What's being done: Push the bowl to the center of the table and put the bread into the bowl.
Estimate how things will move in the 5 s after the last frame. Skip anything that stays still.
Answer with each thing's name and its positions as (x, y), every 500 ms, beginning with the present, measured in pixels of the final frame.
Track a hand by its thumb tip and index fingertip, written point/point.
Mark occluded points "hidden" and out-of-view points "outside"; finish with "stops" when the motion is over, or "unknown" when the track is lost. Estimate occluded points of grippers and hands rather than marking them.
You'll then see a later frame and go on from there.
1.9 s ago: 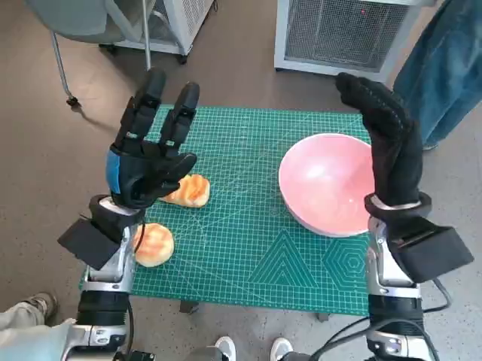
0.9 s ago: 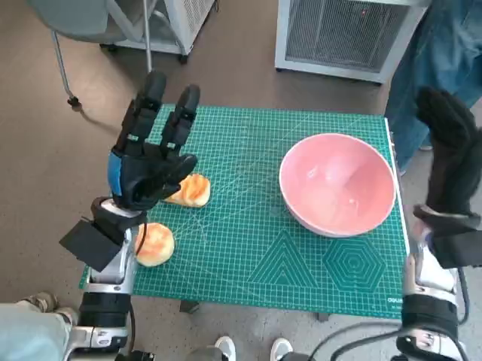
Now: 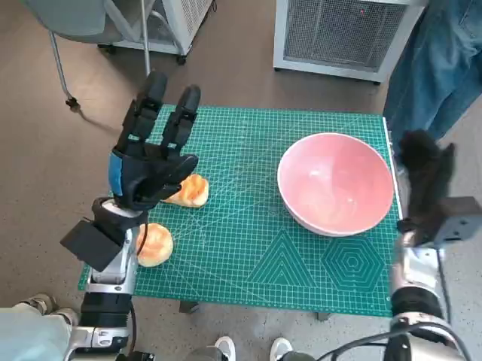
pink bowl: (337, 185) (316, 184) (295, 183) (282, 182) (277, 181) stops
left robot hand: (196, 159)/(195, 88) (193, 160)/(191, 89) (190, 161)/(188, 89) (187, 163)/(184, 92) (180, 167)/(177, 95) (166, 174)/(166, 97) (163, 185)/(186, 114) (159, 194)/(192, 130) (156, 198)/(195, 138) (157, 198)/(196, 138) (159, 200)/(196, 142)
right robot hand: (452, 146)/(419, 133) (426, 140)/(392, 128) (400, 133)/(366, 122) (387, 125)/(352, 116) (394, 113)/(356, 98) (417, 99)/(373, 64) (413, 116)/(370, 74) (408, 122)/(365, 77) (406, 126)/(362, 79) (405, 128)/(362, 83) (407, 130)/(363, 85)

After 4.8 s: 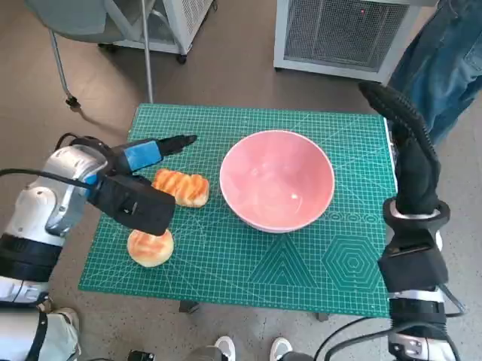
long ridged bread: (181, 188) (181, 188) (181, 188) (180, 188) (180, 188) (180, 185) (179, 183) (205, 108) (257, 122) (270, 152) (272, 178)
left robot hand: (157, 198)/(196, 138) (162, 203)/(197, 147) (167, 208)/(199, 157) (171, 208)/(198, 164) (173, 208)/(198, 169) (172, 206)/(196, 165) (170, 204)/(194, 162) (191, 131)/(220, 82) (240, 142)/(283, 101) (252, 167)/(297, 135) (250, 185)/(296, 158)
right robot hand: (406, 129)/(361, 85) (408, 130)/(366, 85) (410, 132)/(370, 86) (409, 135)/(370, 89) (408, 138)/(371, 92) (408, 138)/(371, 92) (408, 138)/(371, 92) (407, 138)/(369, 93) stops

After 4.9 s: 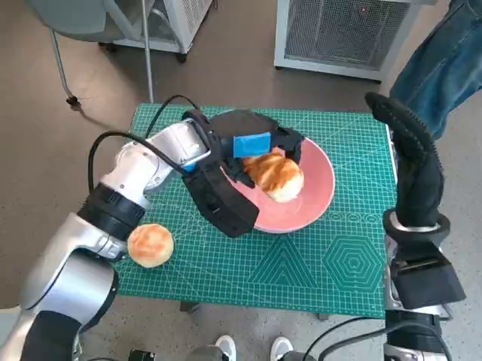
long ridged bread: (273, 174) (267, 194) (281, 176) (270, 193) (270, 201) stops
round bread bun: (151, 244) (151, 244) (151, 244) (151, 244) (151, 244) (151, 244) (151, 244) (151, 244) (157, 241) (162, 233) (164, 223)
left robot hand: (252, 185)/(297, 159) (240, 186)/(293, 154) (202, 175)/(263, 120) (132, 193)/(193, 132) (107, 238)/(166, 181) (108, 259)/(166, 205) (116, 271)/(172, 223) (130, 269)/(183, 229) (148, 265)/(194, 232) (157, 256)/(191, 231) (158, 243)/(188, 222)
right robot hand: (407, 140)/(368, 96) (402, 141)/(363, 98) (398, 140)/(358, 96) (392, 138)/(351, 94) (383, 135)/(340, 92) (384, 132)/(340, 90) (389, 134)/(345, 89) (392, 136)/(348, 92) (394, 138)/(351, 93) stops

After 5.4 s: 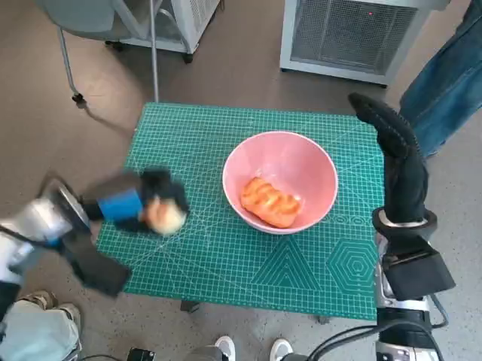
round bread bun: (163, 213) (224, 169) (270, 163) (286, 180) (282, 182) (280, 175) (276, 171) stops
left robot hand: (156, 231)/(185, 210) (221, 196)/(248, 168) (268, 190)/(296, 164) (283, 203)/(314, 180) (284, 202)/(318, 164) (284, 198)/(316, 133) (271, 187)/(285, 92) (217, 162)/(208, 67) (210, 167)/(199, 75) (221, 179)/(207, 88) (228, 188)/(214, 97)
right robot hand: (393, 139)/(351, 96) (397, 141)/(354, 98) (401, 141)/(358, 98) (404, 141)/(362, 99) (405, 141)/(363, 100) (402, 141)/(359, 100) (398, 135)/(355, 92) (386, 125)/(337, 80) (378, 123)/(327, 79) (375, 121)/(324, 79) (373, 122)/(323, 81)

